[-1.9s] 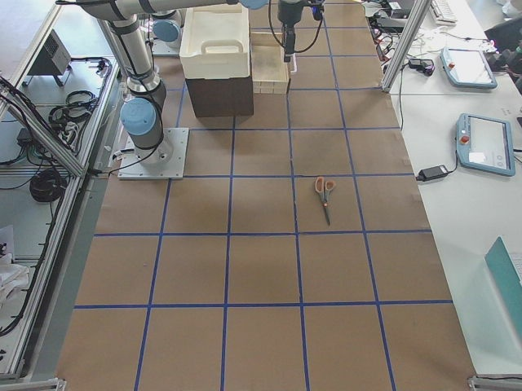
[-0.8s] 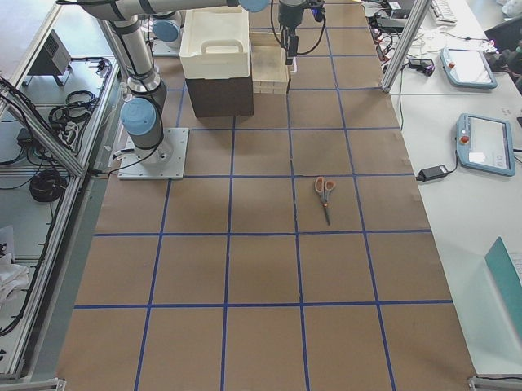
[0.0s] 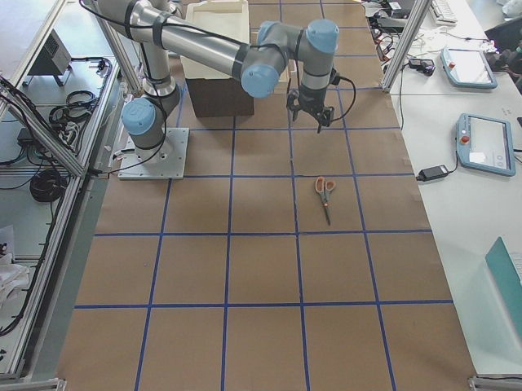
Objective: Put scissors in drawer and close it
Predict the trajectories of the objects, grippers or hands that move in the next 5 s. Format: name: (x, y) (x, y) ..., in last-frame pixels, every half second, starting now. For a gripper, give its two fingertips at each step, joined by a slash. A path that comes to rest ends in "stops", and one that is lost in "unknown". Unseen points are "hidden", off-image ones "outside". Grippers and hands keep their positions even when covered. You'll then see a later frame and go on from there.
robot's right gripper: (296, 120)/(319, 131) (310, 173)/(333, 176) (317, 187)/(340, 186) (316, 192)/(338, 191) (313, 193)/(335, 192) (318, 194)/(339, 190) (324, 192)/(340, 179) (322, 196)/(335, 182) (321, 199)/(333, 183) (321, 200)/(332, 185) (322, 200)/(332, 188)

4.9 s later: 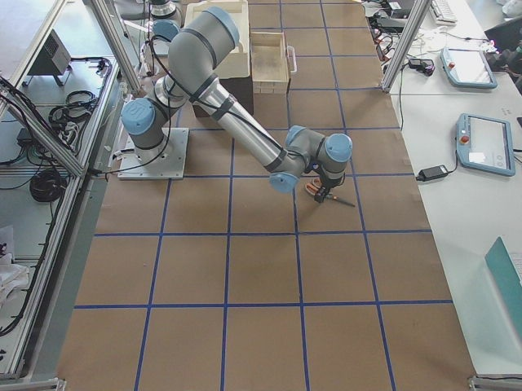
orange-handled scissors: (327, 195) (328, 195) (329, 195) (323, 170) (317, 139) (310, 107) (300, 60) (284, 43) (277, 46) (272, 52) (270, 54)
robot's right gripper: (321, 200)/(331, 187) (327, 199)/(332, 193) (328, 199)/(332, 193) (329, 190)/(335, 186) (317, 160)/(325, 159) (305, 106)/(313, 106) (295, 65)/(302, 65) (280, 48)/(287, 48) (271, 51)/(277, 51) (268, 56)/(274, 56) (265, 57)/(271, 57)

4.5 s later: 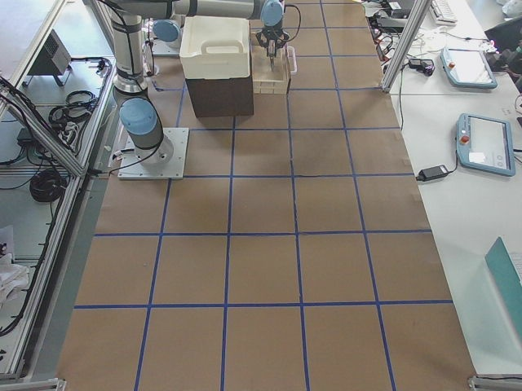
orange-handled scissors: (272, 52) (270, 55) (268, 57) (267, 59) stops
robot's right gripper: (267, 56)/(274, 56) (265, 57)/(271, 57) (262, 62)/(268, 62) (262, 63)/(268, 64) (262, 65)/(268, 65) (263, 66)/(269, 66) (261, 66)/(270, 66) (256, 57)/(275, 59) (257, 42)/(278, 44) (271, 49)/(294, 52) (275, 43)/(297, 50)

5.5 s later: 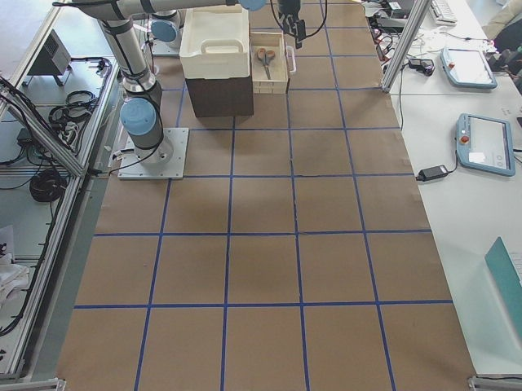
orange-handled scissors: (266, 62) (266, 62) (266, 62) (266, 62) (266, 62) (265, 62) (265, 62) (260, 62) (255, 62) (251, 62) hidden
wooden drawer with white handle: (270, 63) (270, 63) (270, 63) (270, 63) (270, 63) (270, 63) (269, 63) (264, 63) (259, 63) (254, 63) (249, 63)
robot's left gripper: outside/(294, 3) (295, 10)/(299, 20) (300, 32)/(304, 42) (299, 47)/(303, 58) (297, 52)/(301, 63) (293, 53)/(297, 64) (290, 51)/(294, 63) (286, 48)/(289, 60) (280, 46)/(283, 58) (275, 44)/(278, 57) (269, 44)/(272, 57)
robot's right gripper: (287, 34)/(298, 48) (285, 40)/(288, 56) (282, 41)/(284, 57) (281, 41)/(283, 57) (280, 42)/(281, 58) stops

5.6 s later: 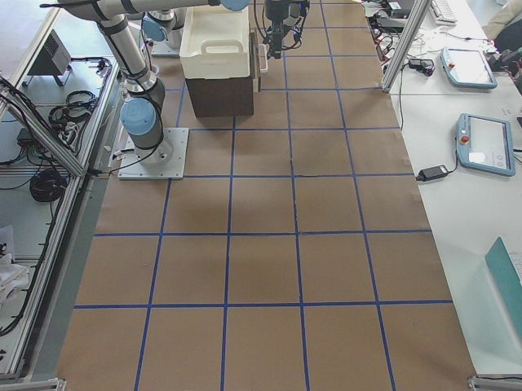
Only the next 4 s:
robot's left gripper: (263, 44)/(265, 58) (259, 45)/(260, 59) (258, 45)/(259, 60) (264, 44)/(265, 58) (290, 38)/(294, 50) (307, 17)/(311, 27) outside/(306, 0) outside outside

